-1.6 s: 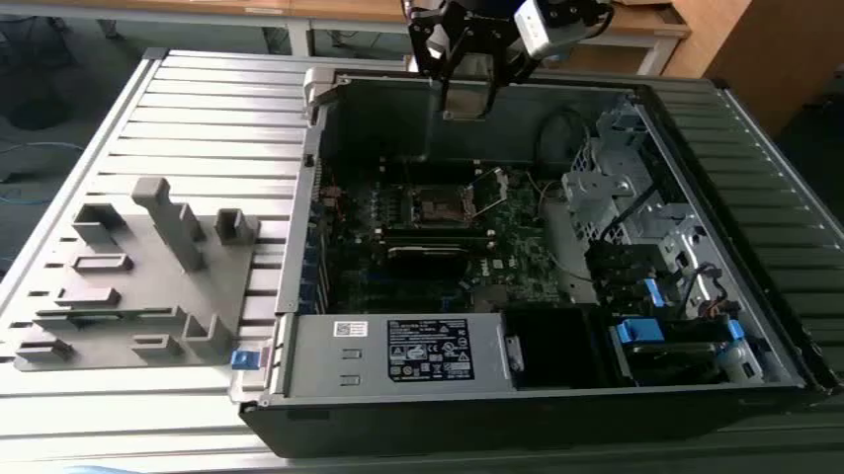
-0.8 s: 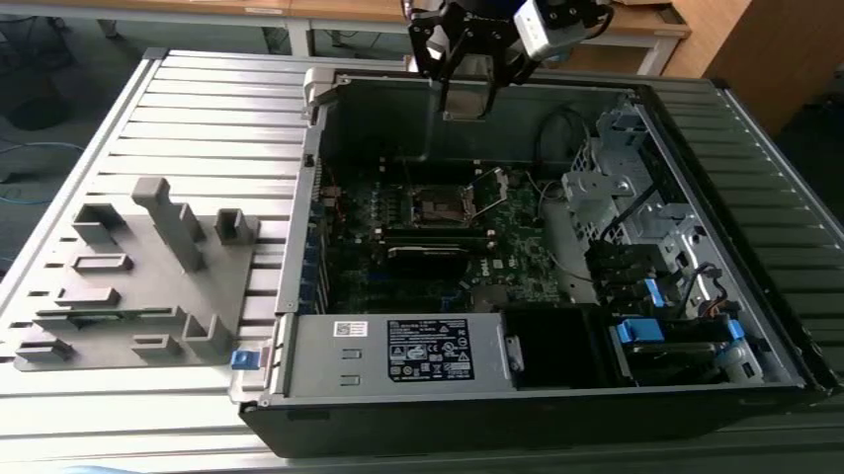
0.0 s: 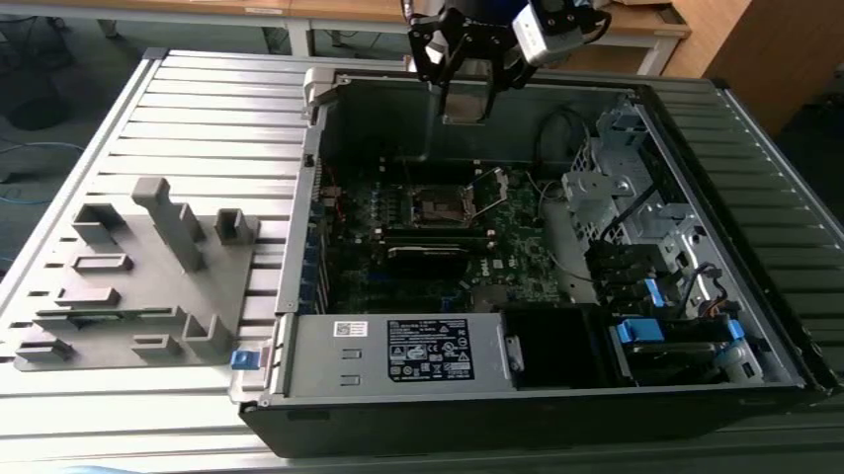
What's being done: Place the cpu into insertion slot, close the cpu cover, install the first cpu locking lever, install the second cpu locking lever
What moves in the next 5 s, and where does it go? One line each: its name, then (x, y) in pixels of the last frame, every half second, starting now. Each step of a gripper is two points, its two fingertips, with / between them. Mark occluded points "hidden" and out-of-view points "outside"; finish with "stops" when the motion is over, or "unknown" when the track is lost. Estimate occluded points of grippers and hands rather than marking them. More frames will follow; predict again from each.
cpu chip: (463, 109) (462, 111) (462, 113) (462, 114) (461, 117) (460, 121) (459, 123) (458, 127) (458, 130) stops
gripper: (480, 115)/(444, 114) (480, 116)/(444, 115) (480, 119)/(444, 118) (480, 120)/(444, 119) (479, 122)/(443, 121) (478, 126)/(442, 125) (477, 129)/(442, 128) (477, 131)/(442, 130) (476, 136)/(441, 135) stops

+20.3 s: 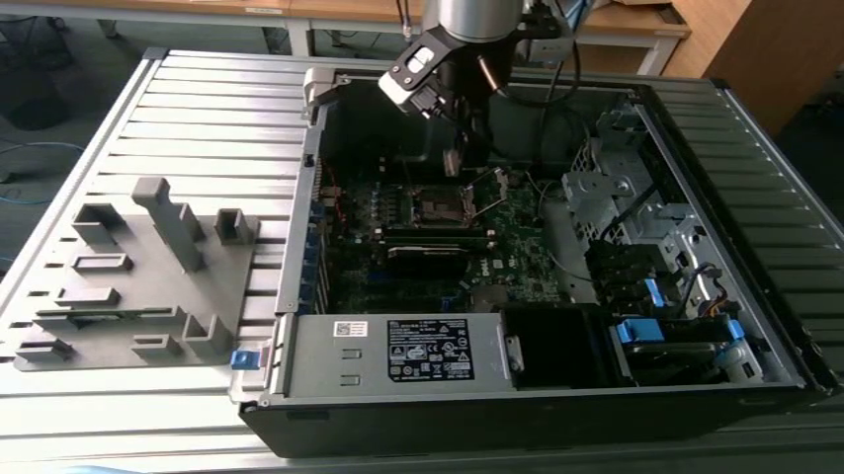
cpu chip: (454, 162) (450, 167) (447, 171) (444, 175) (443, 177) (442, 180) (439, 184) (439, 186) stops
gripper: (469, 178)/(464, 153) (465, 183)/(461, 158) (463, 186)/(459, 161) (460, 190)/(456, 165) (459, 191)/(455, 166) (458, 195)/(454, 170) (455, 199)/(451, 175) stops

